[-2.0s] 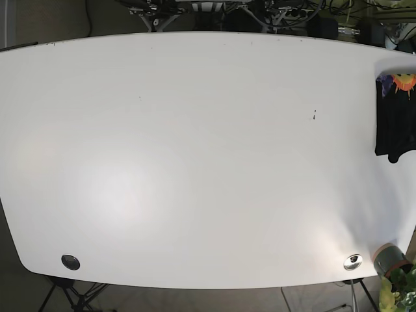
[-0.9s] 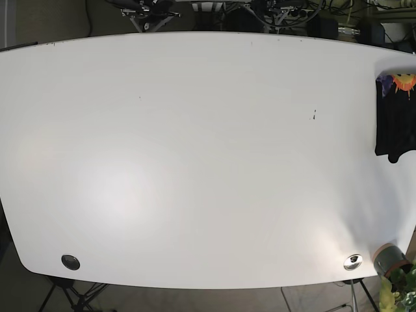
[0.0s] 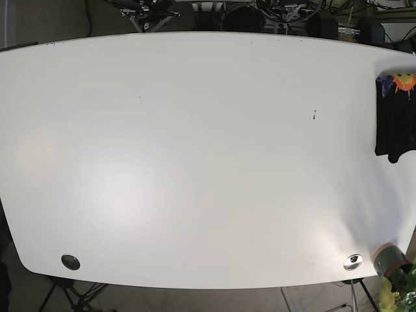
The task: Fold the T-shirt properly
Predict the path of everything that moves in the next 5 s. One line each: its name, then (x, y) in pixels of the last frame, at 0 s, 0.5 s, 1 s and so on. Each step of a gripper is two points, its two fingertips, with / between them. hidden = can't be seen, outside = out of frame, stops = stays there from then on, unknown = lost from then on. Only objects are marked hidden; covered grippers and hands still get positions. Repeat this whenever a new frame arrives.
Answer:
robot's left gripper: (280, 10)/(264, 9) (284, 7)/(268, 6) (285, 8)/(269, 8) (284, 7)/(268, 7) (291, 1)/outside outside outside outside (336, 16)/(315, 14) (345, 24)/(323, 23) (349, 25)/(317, 22)
robot's right gripper: (162, 25)/(159, 24) (163, 23)/(160, 23) (163, 23)/(160, 23) (163, 22)/(160, 21) (165, 7)/(162, 7) outside outside outside (115, 0)/(111, 1) (108, 35)/(104, 35) (135, 59)/(116, 60)

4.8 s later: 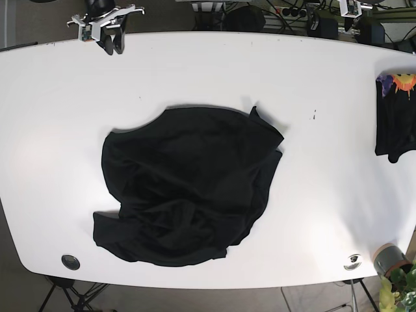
black T-shirt: (187, 185) (187, 185) (187, 185) (187, 185) (187, 185) (187, 185) (186, 183) (182, 178) (173, 169) (159, 152) (148, 139)
robot's left gripper: (348, 24)/(317, 22) (349, 27)/(317, 25) (348, 33)/(316, 30) (347, 34)/(315, 31) (348, 38)/(316, 35) (347, 43)/(315, 39) (347, 43)/(315, 39) (348, 51)/(316, 47) (350, 67)/(318, 62) (346, 95)/(311, 91) (327, 132)/(292, 129)
robot's right gripper: (118, 52)/(111, 53) (166, 66)/(138, 70) (170, 97)/(146, 95) (169, 120)/(149, 113) (175, 125)/(158, 115) (182, 129)/(168, 119) (173, 121)/(171, 120) (155, 110)/(154, 109) (126, 107)/(124, 107) (95, 88)/(93, 87) (85, 75)/(83, 74)

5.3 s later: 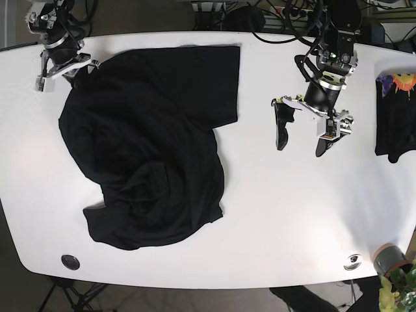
black T-shirt: (148, 139) (146, 144) (133, 174) (118, 212) (112, 238) (120, 229) (133, 223) (135, 226) (135, 227) (136, 227) (139, 227)
folded black shirt with colourful print: (398, 116) (398, 116) (399, 117) (405, 132) (414, 178) hidden hidden hidden hidden hidden hidden
robot's left gripper: (318, 147)/(283, 141) (307, 166)/(273, 159) (288, 161)/(255, 153) (280, 167)/(248, 160) (279, 156)/(248, 150) (249, 150)/(219, 132) (227, 136)/(202, 112) (215, 139)/(189, 120) (194, 145)/(170, 128) (189, 159)/(164, 146) (188, 158)/(182, 155)
robot's right gripper: (83, 89)/(81, 89) (62, 133)/(60, 133) (56, 204)/(54, 204) (46, 287)/(44, 287) outside outside outside outside outside outside outside

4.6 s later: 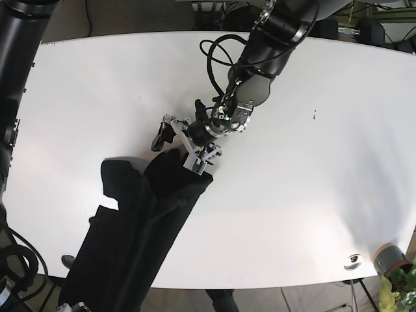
black T-shirt: (136, 227) (140, 227) (145, 226) (168, 211) (197, 216) (225, 247) (239, 268) (206, 225) (211, 180) (212, 160) (215, 147)
robot's left gripper: (190, 161)/(163, 149) (187, 156)/(186, 156) (225, 158)/(224, 157) (297, 154)/(296, 154) (353, 206)/(352, 206) outside/(415, 279) outside (403, 204)/(402, 204) (385, 158)/(384, 158) (386, 117)/(385, 117) (393, 89)/(392, 89)
robot's right gripper: outside outside outside outside outside outside outside (44, 280)/(42, 280) (54, 199)/(52, 199) (66, 134)/(64, 134) (77, 99)/(76, 98)

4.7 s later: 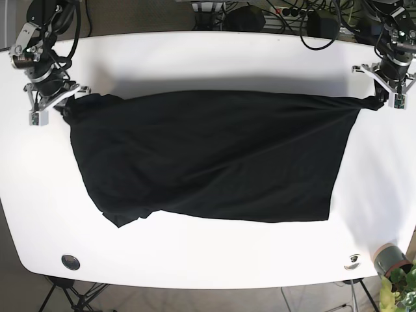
black T-shirt: (213, 151) (217, 144) (221, 136) (225, 129) (225, 126) stops
robot's left gripper: (381, 102)/(380, 102) (399, 79)/(398, 79) (398, 75)/(397, 75) (399, 73)/(398, 73) (403, 73)/(402, 73) (406, 77)/(405, 77) (405, 84)/(393, 83) (402, 112)/(381, 111) (401, 122)/(380, 121) stops
robot's right gripper: (73, 114)/(71, 114) (79, 94)/(78, 94) (82, 79)/(80, 79) (83, 75)/(81, 74) (85, 67)/(83, 67) (100, 64)/(98, 65) (99, 62)/(72, 64) (93, 107)/(65, 108) (91, 150)/(68, 146) (104, 162)/(83, 157) (126, 157)/(105, 155)

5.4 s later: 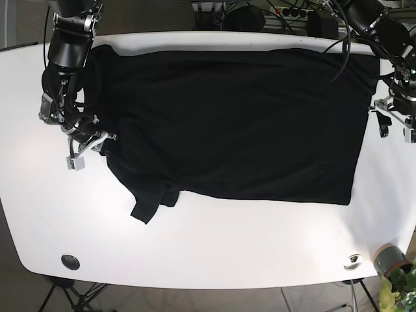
black T-shirt: (227, 124) (227, 124) (227, 124) (227, 124) (227, 124) (227, 123) (226, 122) (222, 146) (218, 188) (218, 260) (224, 279)
robot's left gripper: (405, 136)/(384, 137) (400, 146)/(381, 147) (377, 174)/(360, 176) (361, 174)/(339, 177) (350, 176)/(328, 178) (337, 170)/(336, 169) (339, 172)/(338, 171) (332, 196)/(331, 196) (352, 246)/(351, 246) outside outside
robot's right gripper: (116, 152)/(111, 152) (119, 151)/(110, 150) (115, 148)/(114, 148) (115, 149)/(114, 148) (115, 149)/(114, 149) (116, 149)/(114, 149) (114, 151)/(113, 151) (110, 177)/(108, 177) (84, 231)/(82, 231) outside outside

